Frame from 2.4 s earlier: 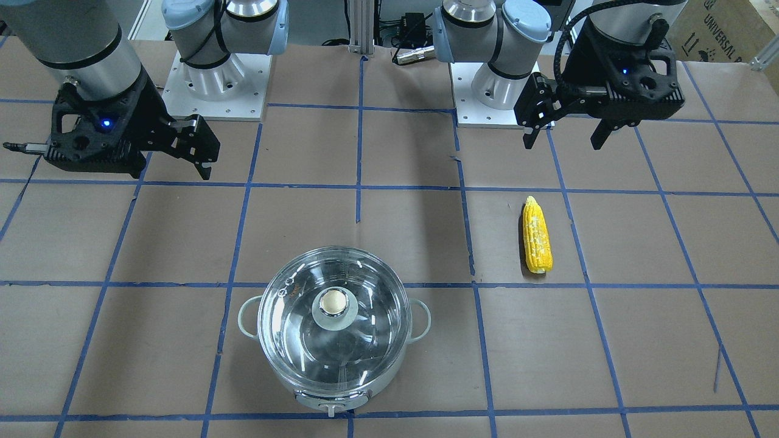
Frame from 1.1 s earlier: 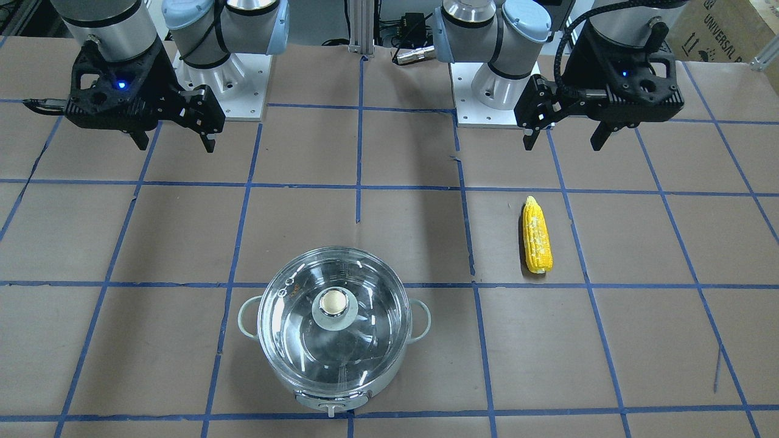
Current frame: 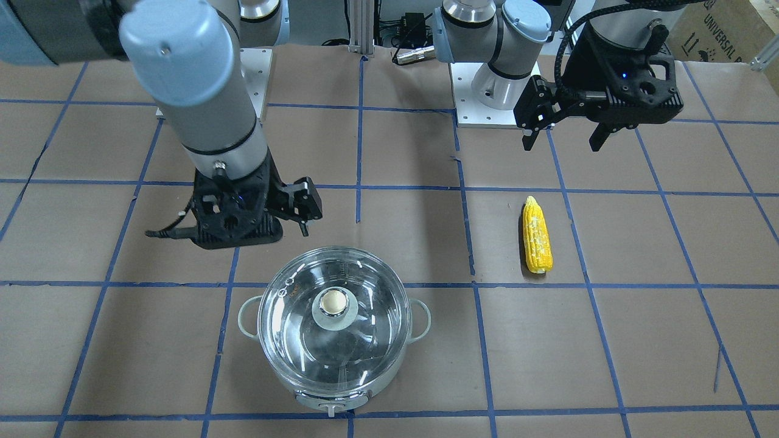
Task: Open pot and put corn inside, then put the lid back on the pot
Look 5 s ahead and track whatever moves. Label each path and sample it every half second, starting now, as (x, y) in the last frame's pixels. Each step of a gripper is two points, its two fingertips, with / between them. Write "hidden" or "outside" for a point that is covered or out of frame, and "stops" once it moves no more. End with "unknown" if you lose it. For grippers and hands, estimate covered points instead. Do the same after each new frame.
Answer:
glass pot lid with knob: (333, 314) (333, 314) (333, 314) (333, 314) (333, 314) (333, 314) (333, 315) (329, 317) (326, 319) (274, 322) (188, 333)
robot's left gripper: (590, 148)/(528, 147) (591, 149)/(529, 149) (590, 152)/(529, 151) (589, 152)/(527, 151) (589, 152)/(527, 151) (589, 151)/(527, 150) (589, 152)/(527, 150) (589, 151)/(527, 150) (591, 149)/(529, 148) (606, 168)/(549, 164) (591, 204)/(542, 198)
robot's right gripper: (319, 257)/(258, 262) (360, 298)/(303, 305) (367, 301)/(314, 309) (364, 299)/(314, 307) (359, 303)/(315, 310) (348, 308)/(308, 315) (348, 308)/(313, 314) (346, 310)/(315, 315) (340, 311)/(308, 316) (298, 307)/(262, 314) (148, 322)/(103, 332)

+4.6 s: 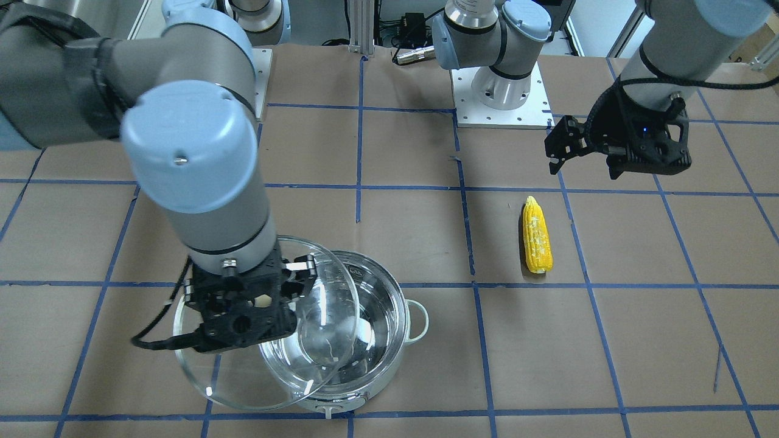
glass pot lid with knob: (267, 322) (174, 335) (82, 347) (56, 350) (56, 350) (56, 350) (56, 351) (58, 352) (60, 353) (64, 352) (74, 350)
yellow corn cob: (537, 235) (537, 235) (537, 235) (535, 239) (531, 244) (517, 251) (476, 265) (410, 293) (344, 321) (338, 327) (318, 331)
robot's left gripper: (608, 173)/(552, 169) (586, 209)/(538, 202) (566, 243)/(523, 238) (557, 247)/(519, 243) (540, 252)/(523, 250) (523, 264)/(509, 263) (482, 276)/(468, 276) (401, 310)/(384, 310) (355, 326)/(339, 325) (370, 331)/(329, 327) (401, 321)/(342, 317)
robot's right gripper: (281, 308)/(243, 316) (123, 325)/(77, 335) (47, 342)/(2, 350) (56, 348)/(12, 355) (52, 347)/(8, 354) (50, 345)/(5, 353) (51, 346)/(8, 353) (55, 347)/(11, 354) (56, 348)/(13, 355) (56, 347)/(13, 355) (96, 347)/(52, 353)

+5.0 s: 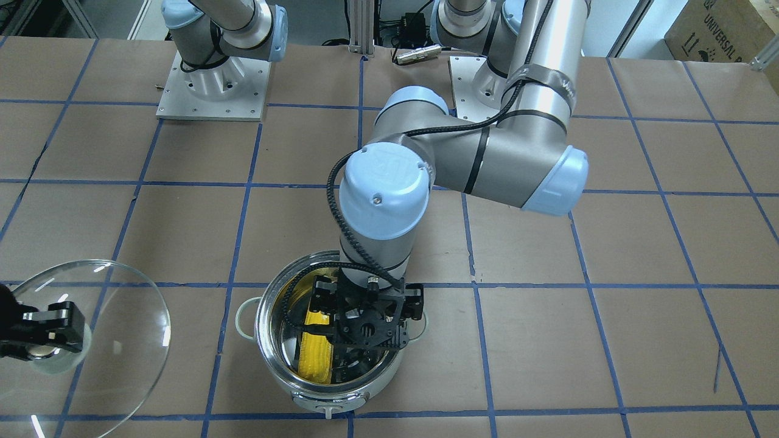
glass pot lid with knob: (74, 350) (156, 355) (269, 361) (309, 356) (320, 348) (322, 338) (325, 329) (326, 323) stops
robot's left gripper: (401, 321)/(342, 317) (499, 277)/(438, 272) (558, 212)/(498, 209) (568, 189)/(507, 188) stops
robot's right gripper: (96, 347)/(52, 353) (243, 348)/(205, 350) (310, 351)/(275, 352) (324, 345)/(290, 346) (337, 336)/(304, 338) (339, 320)/(307, 321) (338, 315)/(307, 317) stops

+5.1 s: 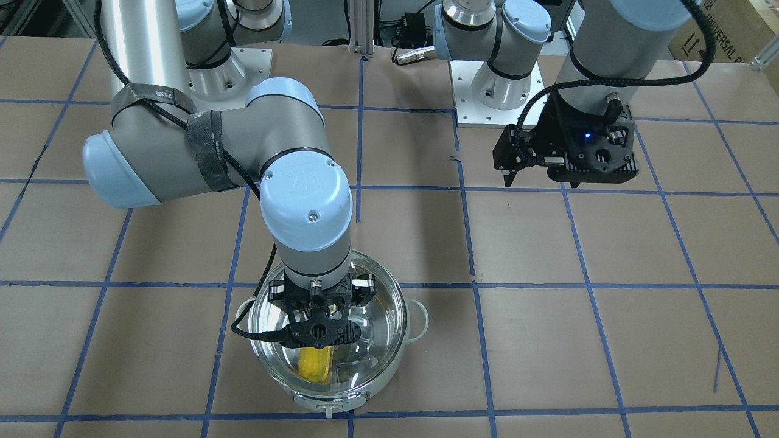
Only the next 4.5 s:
robot's right gripper: (340, 310)/(309, 312) (347, 310)/(316, 312) (348, 310)/(317, 312) (346, 312)/(315, 313) (347, 315)/(309, 317) (348, 321)/(288, 324) (290, 315)/(223, 315) (202, 218)/(131, 216) (212, 140)/(148, 137) (213, 131)/(149, 127)

